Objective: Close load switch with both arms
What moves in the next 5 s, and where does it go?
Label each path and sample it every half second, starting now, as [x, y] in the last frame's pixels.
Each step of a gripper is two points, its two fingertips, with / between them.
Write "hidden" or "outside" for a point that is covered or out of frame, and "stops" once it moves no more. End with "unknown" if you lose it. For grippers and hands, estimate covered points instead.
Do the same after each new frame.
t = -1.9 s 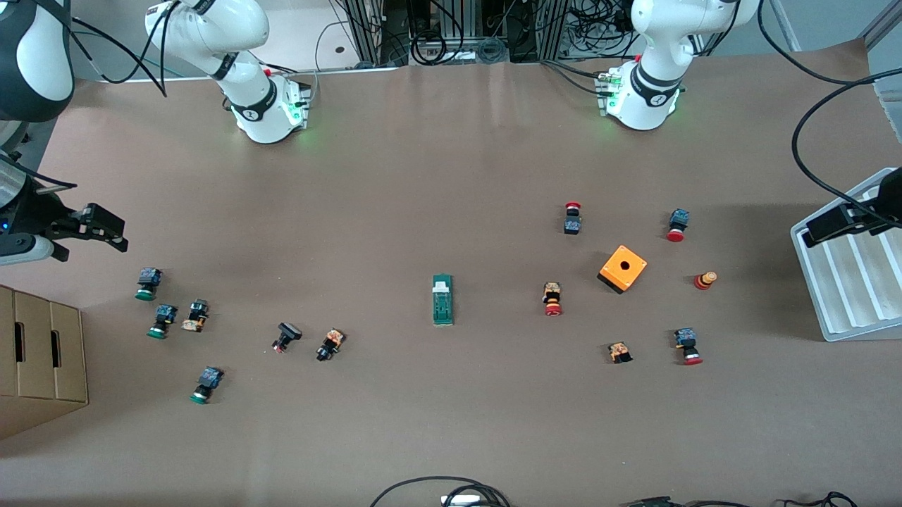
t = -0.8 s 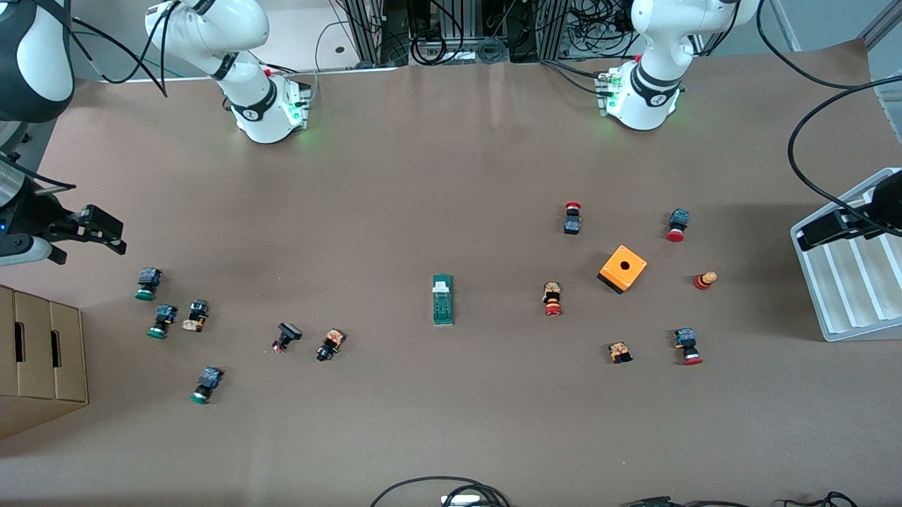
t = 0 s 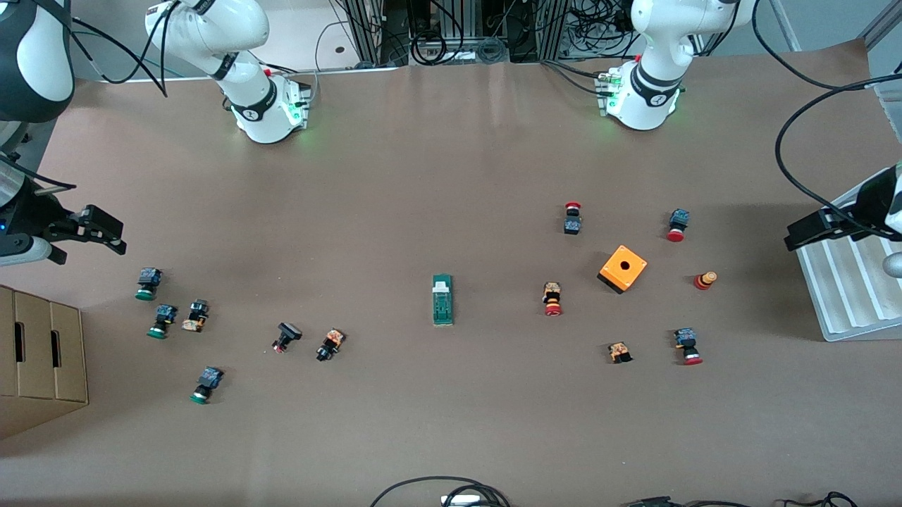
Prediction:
robot's left gripper: [791, 245]/[849, 235] [763, 244]/[822, 239] [695, 215]/[759, 212] [588, 182]/[652, 168] [493, 165]/[551, 147] [438, 176]/[487, 159] [423, 207]/[469, 191] [404, 244]/[448, 234] [399, 260]/[440, 254] [412, 272]/[450, 265] [419, 278]/[456, 272]
robot's right gripper: [68, 259]/[123, 251] [68, 259]/[123, 251] [68, 259]/[123, 251] [68, 259]/[123, 251] [68, 259]/[123, 251] [68, 259]/[123, 251] [68, 260]/[123, 251] [68, 260]/[123, 251] [70, 260]/[124, 251] [106, 265]/[158, 253] [133, 277]/[183, 259]

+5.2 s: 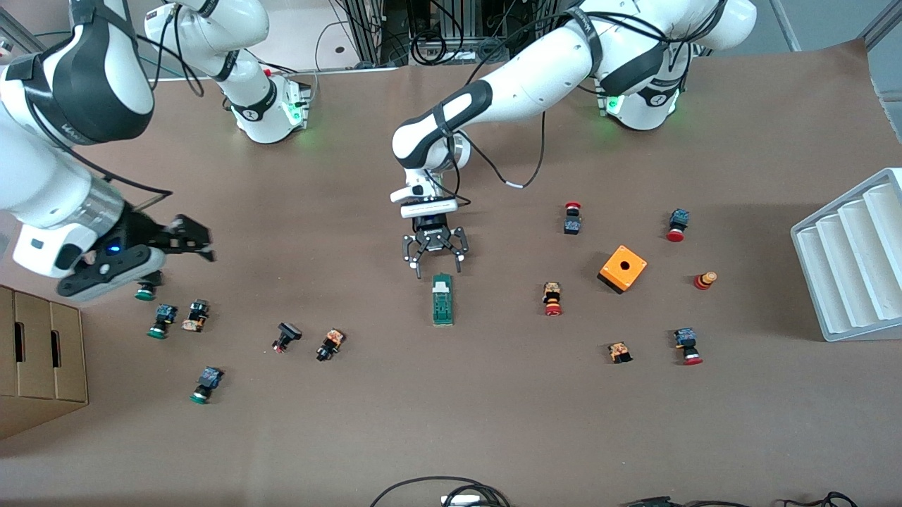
robot's left gripper: [422, 280]/[458, 274] [426, 283]/[462, 277] [423, 285]/[459, 280] [424, 287]/[459, 282] [426, 288]/[461, 283] [427, 290]/[459, 285] [427, 291]/[460, 286] [428, 293]/[458, 289] stops
robot's right gripper: [162, 280]/[210, 258] [272, 301]/[313, 291] [355, 292]/[393, 302] [391, 284]/[424, 304] [405, 280]/[430, 306] [413, 282]/[432, 312] [427, 280]/[441, 311] [442, 277]/[454, 305] [441, 280]/[450, 304] stops

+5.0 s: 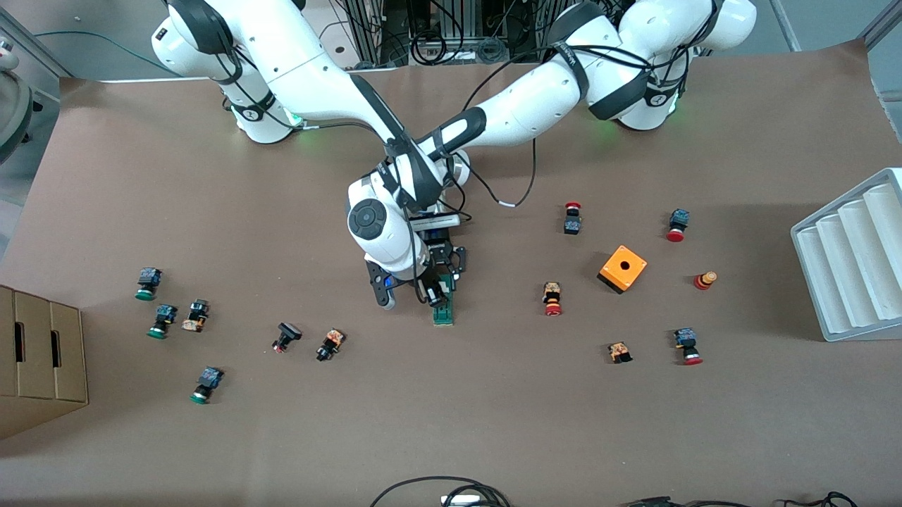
white load switch lever: [441, 289] [441, 289] [441, 289] [441, 289] [441, 291] [441, 295] [441, 299] [441, 300] [441, 302] [441, 307] [441, 311]
robot's right gripper: [438, 283]/[445, 302] [439, 284]/[444, 298] [439, 285]/[444, 297] [439, 285]/[444, 298] [440, 289]/[444, 301] [440, 292]/[444, 304] [445, 297]/[448, 307] [446, 299]/[449, 309] [445, 301]/[448, 310] [446, 304]/[448, 313] [446, 309]/[449, 318]

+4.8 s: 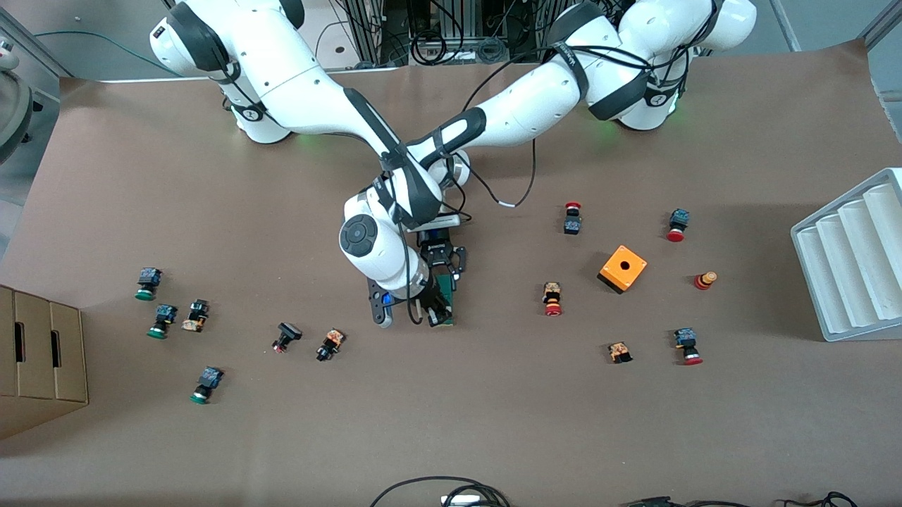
robot's left gripper: [434, 296]/[454, 293] [434, 296]/[454, 293] [434, 296]/[454, 293] [434, 296]/[454, 293] [429, 295]/[458, 290] [425, 293]/[460, 288] [420, 292]/[455, 285] [418, 287]/[454, 279] [414, 278]/[451, 268] [409, 262]/[448, 251] [407, 244]/[450, 235]
robot's right gripper: [446, 308]/[448, 317] [447, 313]/[449, 322] [447, 316]/[449, 326] [446, 317]/[448, 329] [406, 302]/[418, 339] [258, 272]/[290, 295] [133, 243]/[181, 241] [88, 248]/[140, 239] [91, 252]/[143, 242] [84, 250]/[137, 240] [83, 252]/[136, 242]

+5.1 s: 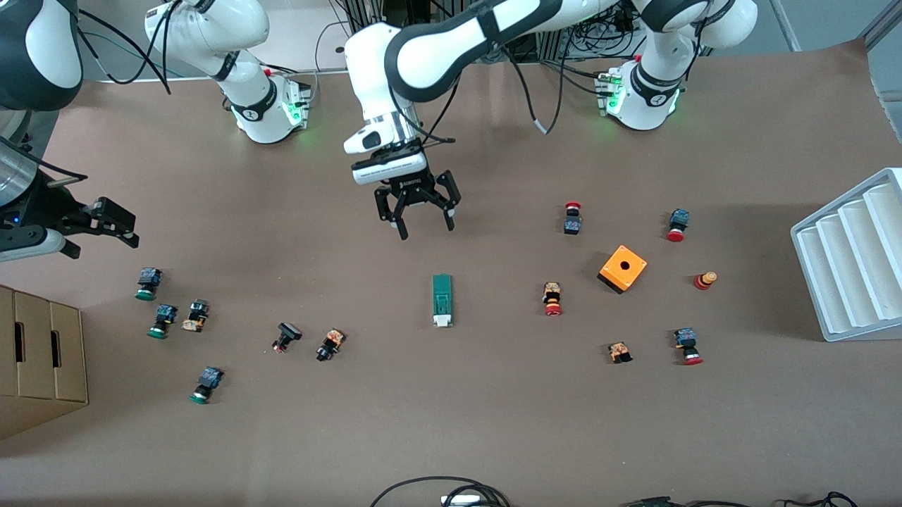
robot's left gripper: [407, 240]/[451, 231] [416, 220]/[464, 213] [455, 207]/[513, 203] [537, 224]/[605, 225] [657, 256]/[727, 254] [764, 262]/[823, 248] [814, 255]/[870, 242] [807, 252]/[862, 240] [806, 254]/[860, 240] [809, 249]/[863, 235] [811, 230]/[869, 225]

